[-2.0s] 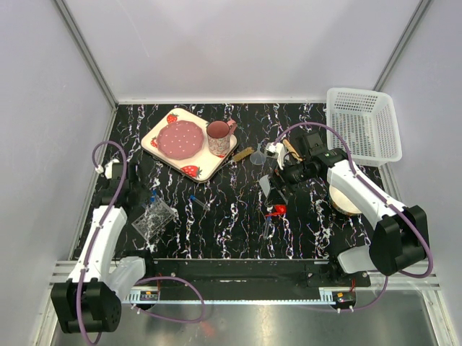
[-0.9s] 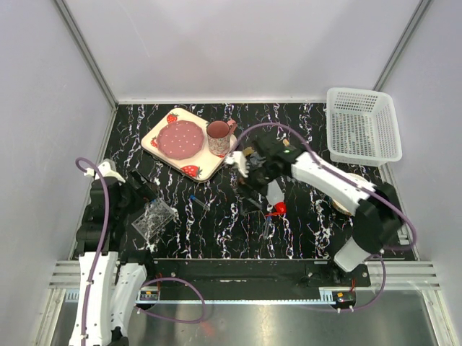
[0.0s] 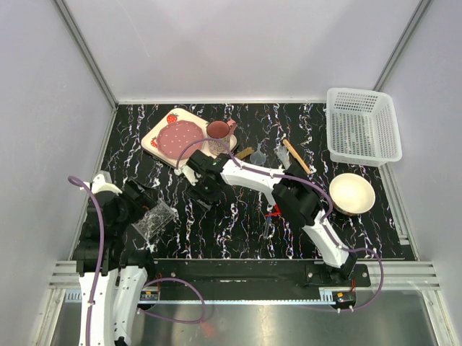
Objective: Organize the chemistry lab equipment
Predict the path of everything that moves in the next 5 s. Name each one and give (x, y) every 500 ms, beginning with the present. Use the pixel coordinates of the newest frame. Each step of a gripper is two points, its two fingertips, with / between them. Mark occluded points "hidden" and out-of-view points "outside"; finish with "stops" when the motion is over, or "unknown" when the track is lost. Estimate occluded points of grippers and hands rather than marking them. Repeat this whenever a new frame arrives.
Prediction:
blue-capped test tube: (199, 203) (201, 202) (208, 202) (215, 201) (215, 203) (214, 204) (212, 206) (181, 201) hidden hidden hidden
robot's left gripper: (137, 205)/(156, 191) (141, 205)/(159, 191) (167, 205)/(179, 192) (199, 201)/(206, 190) (213, 197)/(217, 191) (213, 198)/(214, 197) (207, 198)/(208, 198) (173, 196)/(175, 195) (158, 193)/(160, 192) (154, 196)/(156, 196) (155, 198)/(156, 197)
robot's right gripper: (206, 210)/(213, 199) (209, 204)/(211, 202) (220, 208)/(221, 206) (223, 205)/(224, 204) (225, 208)/(225, 206) (225, 208)/(225, 207) (225, 213)/(226, 202) (242, 201)/(246, 180) (259, 198)/(266, 180) stops

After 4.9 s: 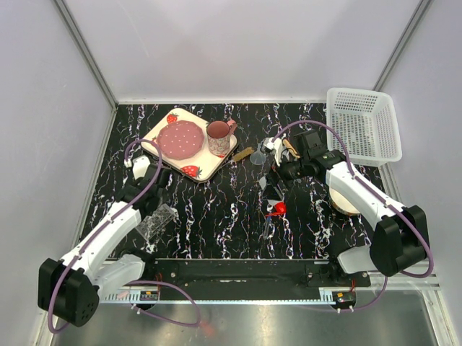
blue-capped test tube: (267, 227) (267, 227) (267, 227) (267, 227) (267, 227) (267, 227) (266, 227) (265, 226) (263, 226) (258, 223) (258, 222)
robot's left gripper: (154, 198)/(156, 197) (154, 201)/(158, 199) (150, 203)/(161, 197) (140, 197)/(164, 185) (149, 195)/(173, 187) (157, 197)/(180, 192) (171, 200)/(190, 194) (171, 199)/(190, 193) (170, 200)/(189, 195) stops
robot's right gripper: (261, 197)/(268, 180) (261, 196)/(268, 180) (262, 196)/(269, 180) (265, 195)/(274, 179) (279, 205)/(286, 189) (268, 232)/(265, 212) (267, 245)/(269, 233) (267, 243)/(272, 230) (259, 233)/(268, 218) (251, 225)/(260, 211) (257, 226)/(261, 218)

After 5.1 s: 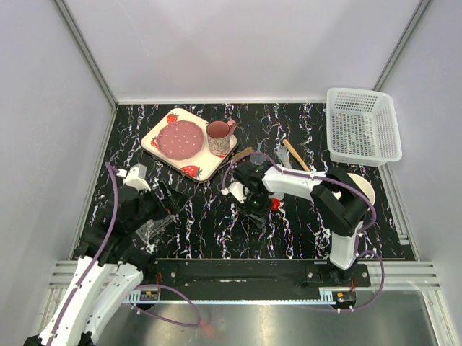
blue-capped test tube: (258, 221) (257, 217) (252, 203) (250, 209) (250, 211) (232, 209) (180, 200) (157, 200) hidden hidden hidden
robot's left gripper: (168, 202)/(188, 196) (180, 204)/(196, 197) (205, 212)/(212, 202) (232, 204)/(239, 197) (243, 206)/(248, 202) (240, 209)/(241, 208) (165, 197)/(166, 196) (145, 203)/(146, 202) (149, 202)/(150, 201) stops
robot's right gripper: (260, 226)/(263, 220) (262, 222)/(263, 220) (254, 207)/(254, 205) (251, 213)/(252, 212) (251, 214)/(251, 213) (252, 220)/(254, 208) (268, 206)/(275, 189) stops

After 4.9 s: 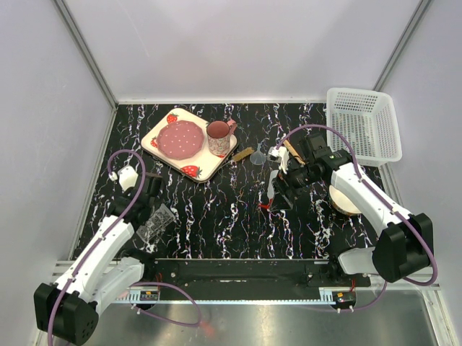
robot's left gripper: (149, 204)/(150, 203) (148, 206)/(150, 205) (148, 209)/(152, 206) (142, 206)/(153, 198) (140, 201)/(163, 189) (156, 218)/(177, 205) (168, 220)/(183, 213) (166, 216)/(178, 211) stops

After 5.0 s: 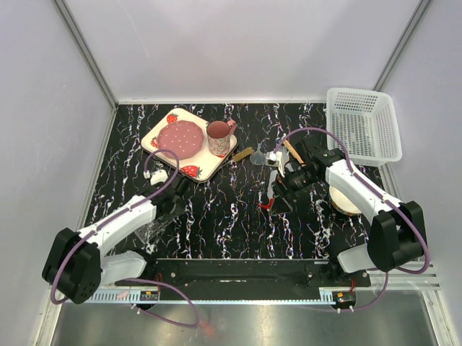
clear test tube rack: (153, 223) (154, 222) (155, 215) (157, 210) (156, 210) (155, 210) (150, 204) stops
robot's left gripper: (166, 216)/(176, 212) (168, 212)/(174, 210) (170, 203)/(175, 201) (171, 197)/(177, 195) (170, 197)/(181, 193) (175, 218)/(180, 216) (166, 205)/(171, 203) (161, 192)/(168, 190) (147, 182)/(170, 173) (161, 189)/(182, 184) (170, 195)/(189, 193)
robot's right gripper: (269, 213)/(273, 197) (269, 213)/(273, 197) (270, 213)/(273, 198) (270, 213)/(273, 198) (270, 214)/(274, 198) (270, 214)/(274, 199) (270, 214)/(274, 199) (271, 214)/(275, 198) (280, 198)/(288, 178) (285, 181)/(300, 167) (281, 178)/(296, 175)

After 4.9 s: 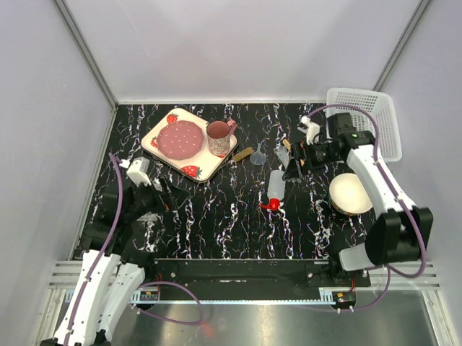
wash bottle with red cap: (276, 190) (276, 189) (276, 189) (300, 165) (361, 120) (372, 117) hidden (353, 118) stops
clear plastic funnel: (258, 156) (258, 156) (258, 156) (258, 156) (258, 156) (258, 156) (258, 156) (258, 156) (258, 156) (260, 154) (286, 145)
robot's right gripper: (283, 178)/(298, 174) (272, 177)/(290, 181) (267, 189)/(284, 190) (274, 169)/(284, 168) (355, 114)/(368, 114) (336, 128)/(357, 127) (286, 143)/(299, 136) (259, 145)/(273, 135) (253, 149)/(263, 142) (258, 146)/(259, 146) (272, 150)/(272, 150)

